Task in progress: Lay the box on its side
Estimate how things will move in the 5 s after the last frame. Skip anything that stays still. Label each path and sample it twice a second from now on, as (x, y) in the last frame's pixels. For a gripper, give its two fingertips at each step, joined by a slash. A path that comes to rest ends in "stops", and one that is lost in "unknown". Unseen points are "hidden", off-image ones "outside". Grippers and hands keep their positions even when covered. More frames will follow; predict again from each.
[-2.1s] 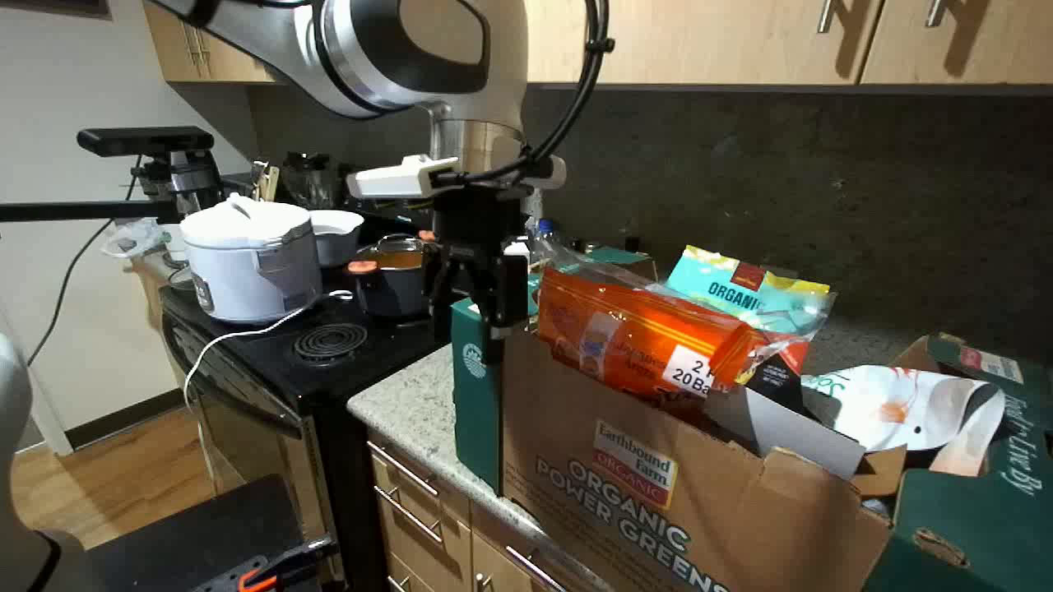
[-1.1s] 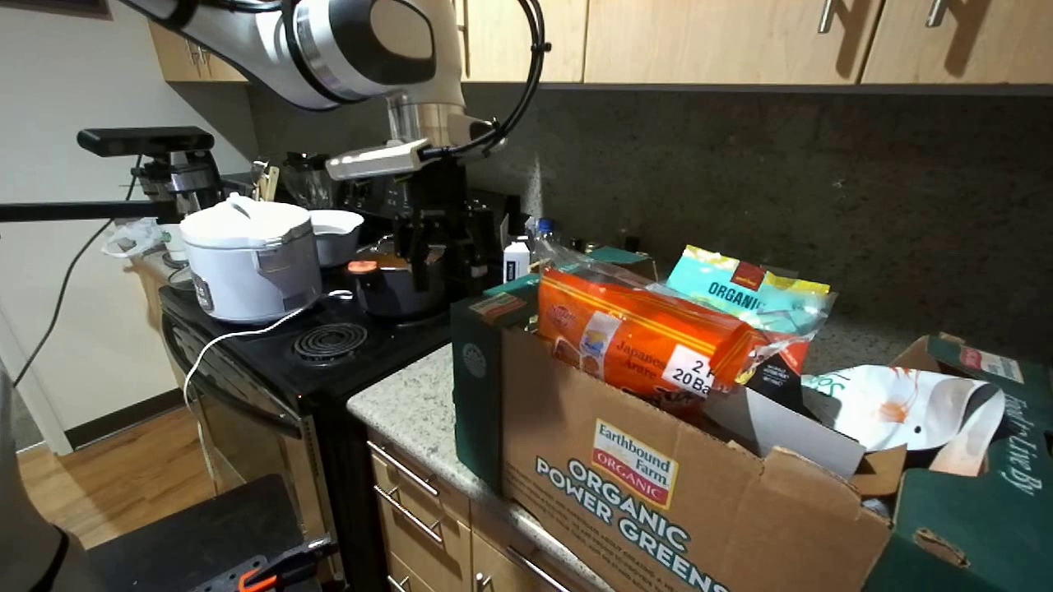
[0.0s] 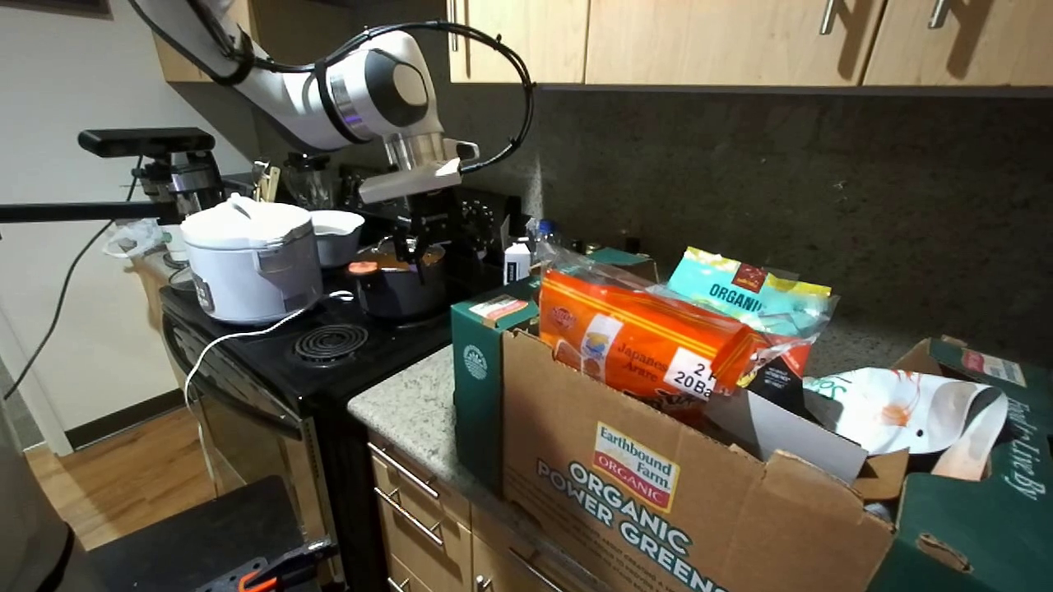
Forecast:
gripper: (480, 272)/(429, 282) (480, 272)/(430, 282) (483, 266)/(433, 276) (495, 254)/(449, 268) (494, 239)/(454, 258) (507, 222)/(474, 246) (519, 223)/(488, 248) (509, 235)/(493, 248) (495, 240)/(495, 241) (493, 242)/(492, 243) (485, 249)/(485, 249)

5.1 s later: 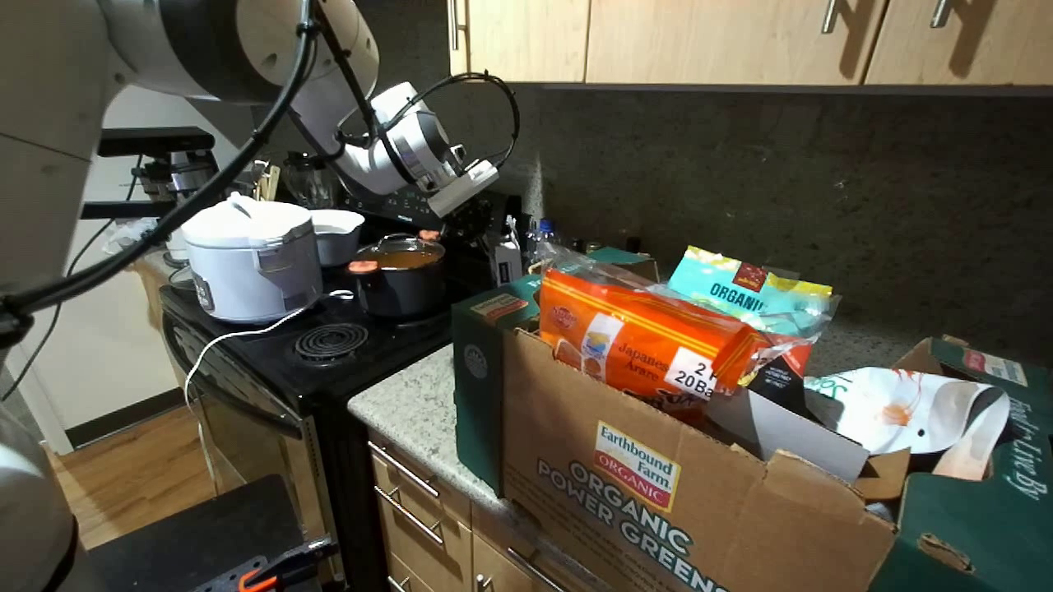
small white carton: (508, 266) (503, 263) (498, 261) (491, 263) (484, 268) (478, 280) (474, 300) (470, 320) (467, 338) (464, 355) (462, 358)
gripper: (485, 249)/(484, 250) (485, 254)/(484, 255) (482, 257)/(481, 258) (473, 261)/(473, 261) (465, 267)/(465, 268) (454, 283)/(454, 283) (449, 306)/(448, 306) (447, 321)/(446, 321) (446, 339)/(445, 340) (451, 354)/(450, 355) (462, 349)/(445, 357)

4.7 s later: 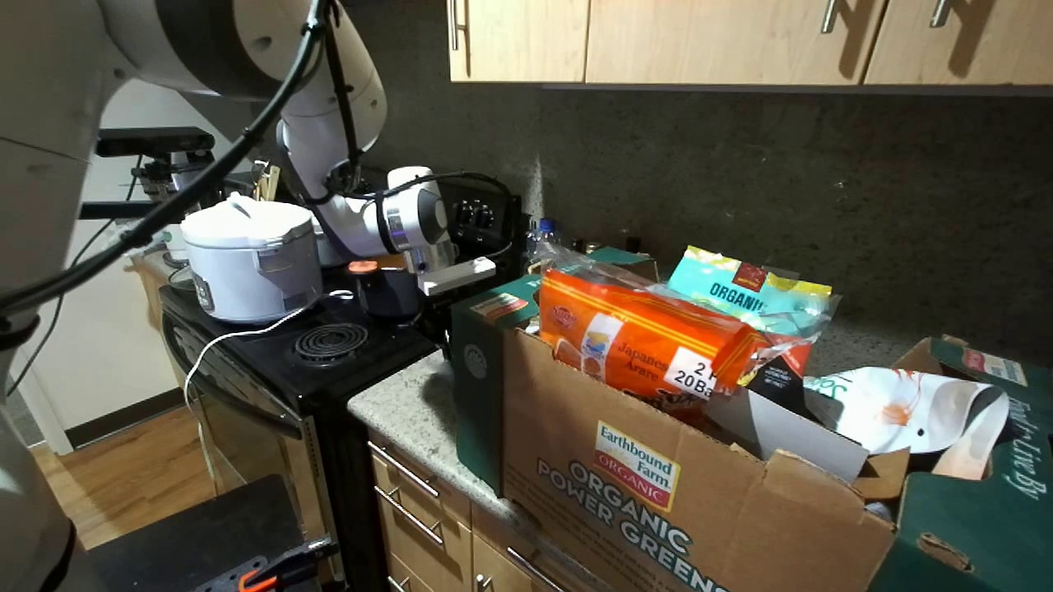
gripper: (455, 354)/(450, 356) (466, 345)/(439, 357) (457, 331)/(422, 344) (440, 319)/(399, 332) (447, 311)/(405, 323) (444, 315)/(403, 327) (422, 332)/(385, 344) (408, 357)/(395, 362) (410, 369)/(409, 369) (419, 365)/(418, 366) (425, 363)/(424, 363)

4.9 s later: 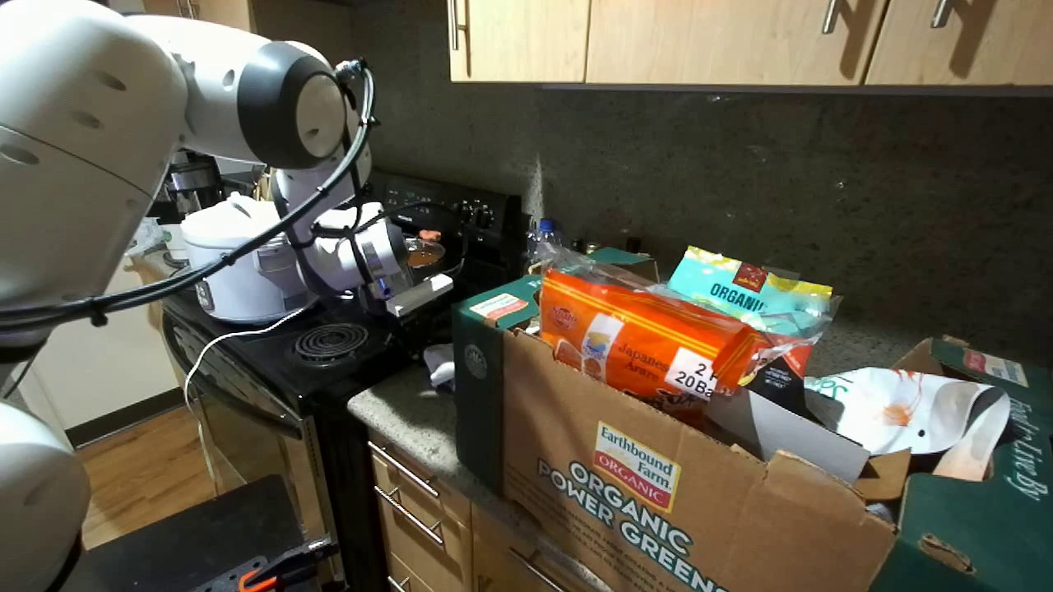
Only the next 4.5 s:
small white carton: (459, 360) (463, 360) (469, 357) (479, 354) (487, 352) (490, 352) (490, 354) (489, 356) (480, 358) (474, 360)
gripper: (424, 363)/(424, 364) (427, 357)/(426, 357) (441, 345)/(441, 345) (457, 348)/(457, 348) (463, 356)/(463, 356) (464, 356)/(464, 356) (464, 354)/(464, 354) (461, 352)/(460, 352) (448, 344)/(448, 345) (432, 343)/(432, 343)

